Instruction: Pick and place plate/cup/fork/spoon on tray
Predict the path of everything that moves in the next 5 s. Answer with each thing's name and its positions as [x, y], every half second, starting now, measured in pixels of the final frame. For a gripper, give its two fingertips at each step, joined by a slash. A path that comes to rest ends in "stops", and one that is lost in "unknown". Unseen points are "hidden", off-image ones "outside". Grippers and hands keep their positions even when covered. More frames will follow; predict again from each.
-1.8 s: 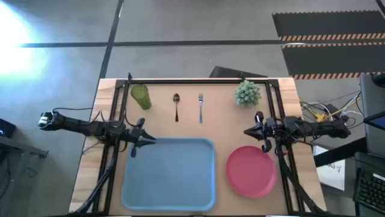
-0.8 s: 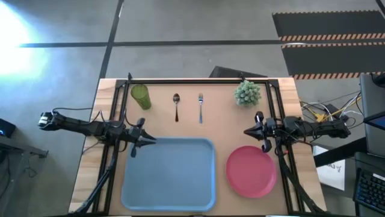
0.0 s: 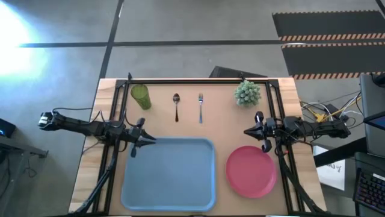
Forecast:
robot's left gripper: [156, 141]/[156, 143] [156, 141]/[155, 143] [156, 139]/[156, 142] [156, 138]/[156, 141] [157, 138]/[156, 140] [157, 136]/[156, 138] [157, 133]/[157, 135] [157, 131]/[157, 133] [156, 128]/[156, 129] [149, 108]/[149, 115] [142, 99]/[143, 107]
robot's right gripper: [243, 133]/[243, 133] [243, 133]/[243, 133] [243, 127]/[243, 127] [243, 125]/[243, 125] [243, 125]/[243, 125] [243, 125]/[243, 125] [243, 124]/[243, 124] [243, 124]/[243, 124] [243, 124]/[243, 124] [260, 107]/[260, 106] [250, 97]/[251, 89]

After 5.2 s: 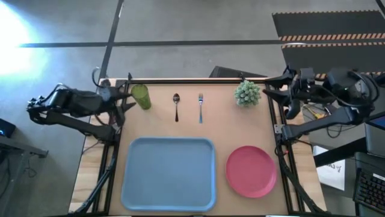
robot's right gripper: [245, 96]/[246, 87] [236, 99]/[237, 91] [242, 117]/[245, 112] [245, 133]/[248, 128] [251, 145]/[254, 140] [248, 151]/[249, 146] [244, 150]/[246, 145] [240, 147]/[240, 142] stops

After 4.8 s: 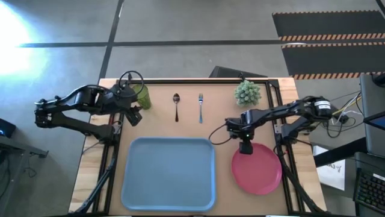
pink plate: [257, 169] [253, 165] [226, 166] [204, 159] [196, 187] [186, 185] [183, 183] [183, 183] [183, 183] [183, 183] [189, 181]
robot's right gripper: [242, 147]/[242, 141] [241, 145]/[241, 143] [230, 142]/[230, 142] [212, 135]/[212, 135] [197, 159]/[197, 159] [182, 157]/[182, 157] [179, 156]/[179, 156] [179, 157]/[179, 155] [183, 148]/[183, 144] [203, 150]/[203, 150] [213, 149]/[213, 149]

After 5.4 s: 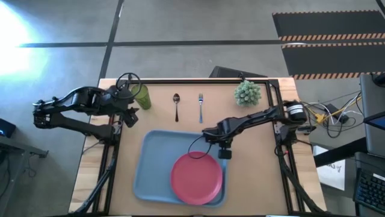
pink plate: [197, 178] [197, 178] [197, 178] [204, 176] [209, 175] [209, 175] [209, 175] [212, 175] [215, 174] [214, 173] [212, 171]
blue tray: [182, 168] [182, 168] [182, 168] [188, 167] [193, 166] [194, 166] [194, 166] [196, 166] [200, 165] stops
robot's left gripper: [134, 102]/[138, 108] [134, 102]/[138, 108] [134, 102]/[138, 108] [135, 102]/[139, 108] [135, 102]/[139, 108] [136, 102]/[140, 108] [136, 102]/[140, 108] [136, 102]/[140, 108] [136, 102]/[140, 108] [137, 100]/[141, 107] [138, 93]/[143, 100]
robot's right gripper: [223, 144]/[223, 144] [217, 154]/[217, 154] [221, 158]/[221, 158] [228, 159]/[228, 159] [235, 155]/[235, 155] [235, 165]/[235, 165] [237, 187]/[237, 187] [229, 200]/[229, 200] [241, 193]/[241, 193] [233, 180]/[233, 180] [233, 154]/[233, 154]

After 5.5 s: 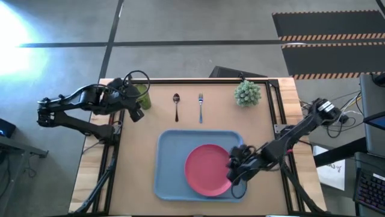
robot's right gripper: [226, 167]/[226, 167] [225, 185]/[225, 185] [230, 187]/[230, 187] [228, 183]/[228, 183] [231, 185]/[231, 185] [230, 185]/[230, 185] [223, 156]/[223, 156] [228, 139]/[228, 139] [225, 142]/[225, 142] stops

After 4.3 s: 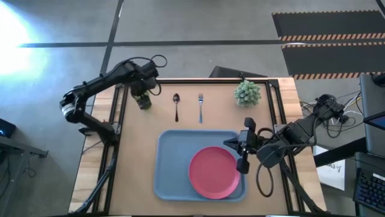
green cup: [141, 97] [141, 97] [141, 97] [146, 102] [157, 119] [167, 136] [171, 142] stops
robot's left gripper: [140, 93]/[144, 101] [141, 95]/[144, 102] [139, 103]/[140, 104] [140, 103]/[140, 103] [152, 126]/[152, 126] [163, 141]/[163, 141] [171, 145]/[171, 145] [171, 145]/[171, 145] [170, 144]/[170, 144] [169, 144]/[169, 144] [173, 146]/[173, 146]

